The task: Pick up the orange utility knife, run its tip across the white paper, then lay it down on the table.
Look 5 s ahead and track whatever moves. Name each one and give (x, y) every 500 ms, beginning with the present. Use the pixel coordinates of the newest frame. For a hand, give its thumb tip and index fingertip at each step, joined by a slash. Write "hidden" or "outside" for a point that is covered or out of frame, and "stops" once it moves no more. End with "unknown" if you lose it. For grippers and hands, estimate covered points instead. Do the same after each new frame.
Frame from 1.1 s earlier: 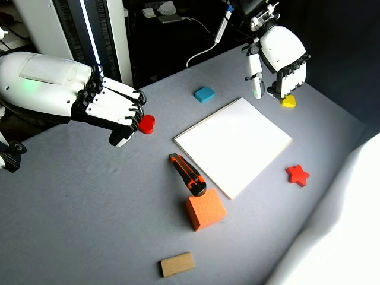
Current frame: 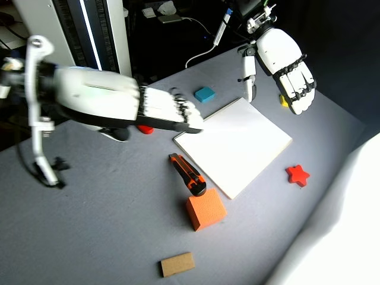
orange cube: (206, 210) (206, 210) (206, 210) (206, 210) (206, 210) (206, 210) (206, 210) (203, 212) (194, 218) (185, 223) (182, 226)
left robot hand: (125, 137)/(195, 115) (144, 146)/(206, 129) (157, 156)/(213, 142) (161, 167)/(216, 151) (165, 177)/(218, 160) (168, 182)/(216, 163) (170, 187)/(215, 167) (173, 190)/(210, 170) (176, 191)/(202, 173) (180, 191)/(193, 177) (202, 179)/(214, 164)
right robot hand: (250, 101)/(297, 113) (251, 102)/(298, 114) (252, 103)/(297, 116) (252, 104)/(296, 117) (251, 105)/(294, 118) stops

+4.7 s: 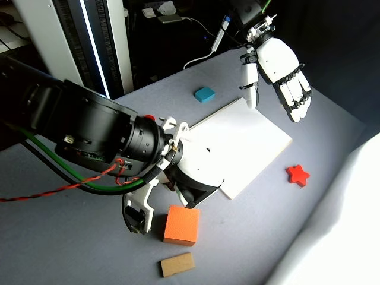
orange and black utility knife: hidden hidden hidden (227, 129) (220, 127) (211, 130) (203, 133) hidden hidden hidden (160, 178)
left robot hand: (181, 192)/(190, 178) (216, 170)/(230, 155) (228, 153)/(239, 139) (233, 141)/(241, 128) (225, 138)/(231, 126) (217, 142)/(222, 129) (209, 145)/(214, 132) (196, 157)/(203, 143) (179, 176)/(191, 158) (163, 192)/(179, 169) (147, 204)/(167, 177)

